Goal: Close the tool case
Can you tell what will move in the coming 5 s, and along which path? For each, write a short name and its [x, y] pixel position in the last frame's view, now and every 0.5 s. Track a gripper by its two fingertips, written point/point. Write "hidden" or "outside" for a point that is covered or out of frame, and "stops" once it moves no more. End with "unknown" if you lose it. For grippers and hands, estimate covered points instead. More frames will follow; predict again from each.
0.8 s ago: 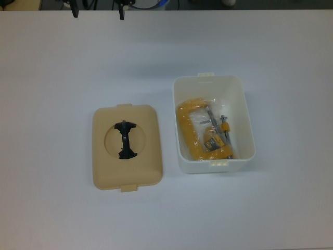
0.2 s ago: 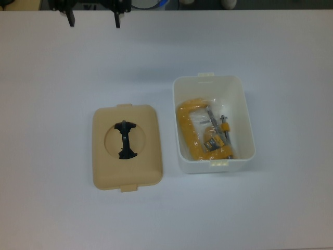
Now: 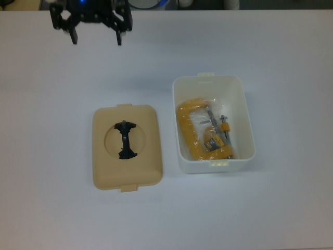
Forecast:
tan case lid with black handle: [127, 147] [127, 147] [127, 147] [127, 147] [127, 147] [126, 148] [121, 149] [114, 140] [109, 116] [132, 100] [169, 97]
gripper: [78, 41]/[118, 42] [84, 79]/[122, 80] [97, 111]/[132, 113] [104, 123]/[137, 126] [106, 127]/[137, 132] [111, 135]/[130, 139] [118, 138]/[122, 139] [114, 134]/[117, 135] [100, 99]/[104, 99] [126, 82]/[130, 82] [170, 80]/[174, 80]

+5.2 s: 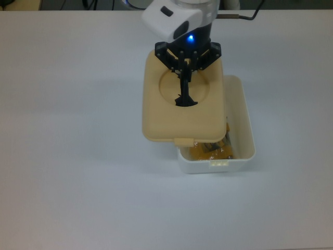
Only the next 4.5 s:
tan case lid with black handle: [184, 96] [197, 105] [206, 113] [210, 117] stops
gripper: [183, 79]/[188, 79] [197, 91]/[201, 91] [207, 99]/[211, 99] [212, 105]/[217, 105] [205, 105]/[230, 106] [190, 83]/[227, 84] [145, 53]/[186, 56] [106, 28]/[147, 34] [77, 17]/[119, 24] [70, 14]/[111, 22]

